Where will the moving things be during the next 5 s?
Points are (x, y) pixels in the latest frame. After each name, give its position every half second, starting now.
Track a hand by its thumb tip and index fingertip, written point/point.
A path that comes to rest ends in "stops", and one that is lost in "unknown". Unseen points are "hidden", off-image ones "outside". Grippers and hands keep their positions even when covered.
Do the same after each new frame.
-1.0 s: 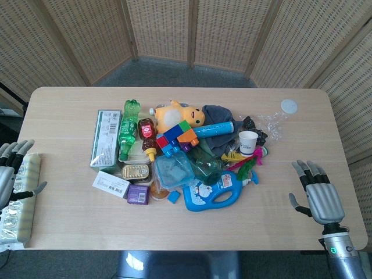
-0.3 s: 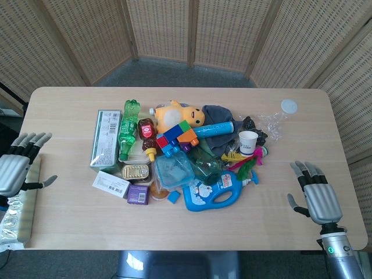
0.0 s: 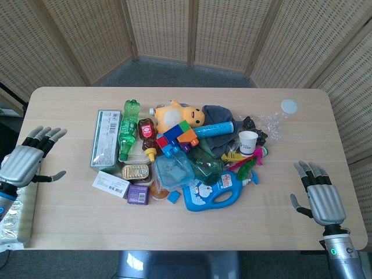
green plastic bottle: (128, 129) (128, 129) (128, 129) (128, 129) (128, 129) (127, 129) (119, 127) (113, 130) (109, 133) (106, 131) (103, 124)
green box with white label: (106, 140) (106, 140) (106, 140) (106, 140) (106, 140) (106, 140) (102, 140) (96, 142) (94, 145) (92, 146) (91, 146)
left robot hand: (65, 172)/(66, 130) (85, 165)/(92, 128) (103, 159)/(115, 126) (116, 155)/(128, 122) (122, 152)/(136, 121) (123, 150)/(135, 127) (118, 144)/(129, 126) (114, 140)/(124, 122) (108, 133)/(116, 116) (102, 126)/(108, 116) (99, 118)/(106, 109)
right robot hand: (292, 194)/(294, 163) (298, 196)/(302, 164) (307, 198)/(313, 166) (315, 200)/(323, 168) (320, 201)/(328, 169) (319, 201)/(329, 169) (319, 201)/(328, 169) (318, 201)/(327, 169) (317, 200)/(326, 169) (316, 200)/(324, 169) (314, 200)/(323, 169)

